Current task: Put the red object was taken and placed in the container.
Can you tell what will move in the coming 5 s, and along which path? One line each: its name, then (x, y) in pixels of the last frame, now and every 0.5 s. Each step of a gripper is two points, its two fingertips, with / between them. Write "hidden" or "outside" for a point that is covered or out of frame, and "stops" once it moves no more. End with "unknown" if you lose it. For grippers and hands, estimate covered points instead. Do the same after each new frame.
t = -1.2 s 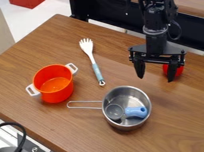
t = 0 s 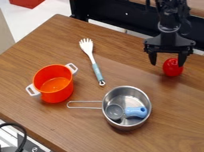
red toy tomato: (173, 67) (173, 67) (170, 67) (167, 65) (166, 62) (132, 45) (78, 33) (59, 49) (50, 62) (53, 70) (53, 80)
black robot gripper: (154, 65)/(180, 67) (159, 67)/(185, 67) (157, 68)/(182, 68) (155, 66)/(179, 66) (153, 64)/(178, 63) (119, 47)/(144, 46) (66, 35)/(91, 34) (49, 50)/(72, 53) (41, 62)/(62, 66) (43, 68)/(64, 74) (44, 74)/(65, 80)

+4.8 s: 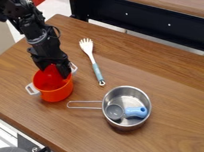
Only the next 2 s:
red toy tomato: (54, 74) (51, 86) (47, 85) (49, 86) (48, 86)
black robot gripper: (44, 72)/(65, 79) (44, 75)/(65, 80) (45, 67)/(68, 69) (44, 63)/(67, 66) (55, 83)/(76, 88)

